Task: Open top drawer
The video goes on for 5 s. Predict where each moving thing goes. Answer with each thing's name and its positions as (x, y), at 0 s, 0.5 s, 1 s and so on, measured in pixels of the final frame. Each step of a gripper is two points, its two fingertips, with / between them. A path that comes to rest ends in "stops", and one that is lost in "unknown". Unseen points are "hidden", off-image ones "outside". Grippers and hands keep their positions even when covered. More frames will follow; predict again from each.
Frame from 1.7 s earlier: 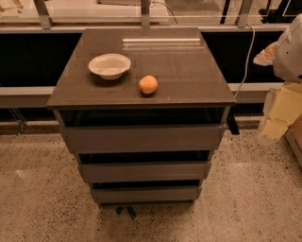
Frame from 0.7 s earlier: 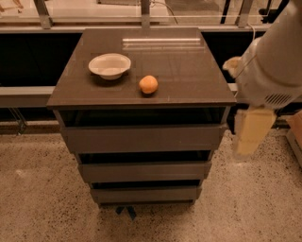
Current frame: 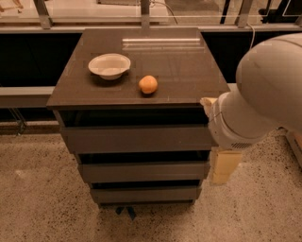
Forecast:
grey top drawer: (143, 132) (143, 132) (143, 132) (143, 132) (143, 132) (143, 132) (143, 132) (143, 132) (143, 132) (143, 136) (143, 139)
robot gripper with yellow fingers: (201, 101)/(214, 184) (192, 106)/(204, 184) (184, 111)/(193, 185) (175, 114)/(183, 184) (168, 115)/(174, 180) (160, 116)/(164, 177) (152, 115)/(156, 171) (145, 115)/(151, 162) (143, 122)/(147, 151) (143, 126)/(149, 159) (143, 130)/(151, 167)

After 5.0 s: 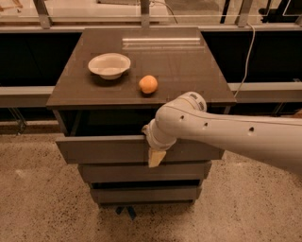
robot gripper with yellow fingers: (143, 130)/(151, 167) (146, 134)/(162, 192) (149, 131)/(168, 203) (150, 131)/(169, 198) (154, 131)/(169, 187) (158, 132)/(167, 174) (160, 134)/(167, 169) (160, 136)/(169, 168) (160, 137)/(171, 173) (162, 130)/(174, 176) (163, 124)/(178, 179)

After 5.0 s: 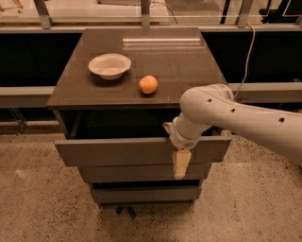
grey top drawer: (143, 141) (143, 141) (143, 142) (143, 146) (143, 152) stops
robot gripper with yellow fingers: (163, 124)/(178, 179) (163, 132)/(173, 166) (162, 137)/(169, 159) (162, 145)/(167, 158) (162, 156)/(167, 165) (161, 153)/(174, 180) (160, 147)/(178, 185) (163, 146)/(174, 170) (164, 146)/(168, 151) (162, 145)/(166, 148) (159, 151)/(163, 154)

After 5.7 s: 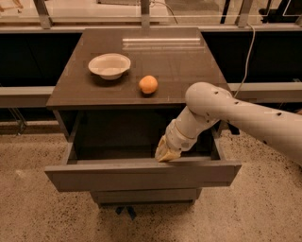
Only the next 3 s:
grey top drawer: (143, 154) (143, 158) (143, 161) (143, 164) (143, 166) stops
robot gripper with yellow fingers: (156, 158)/(159, 162) (155, 165)/(158, 169) (153, 172)/(156, 175) (153, 177)/(156, 181) (155, 182)/(158, 186) (166, 172)/(169, 177) (177, 164)/(181, 168)

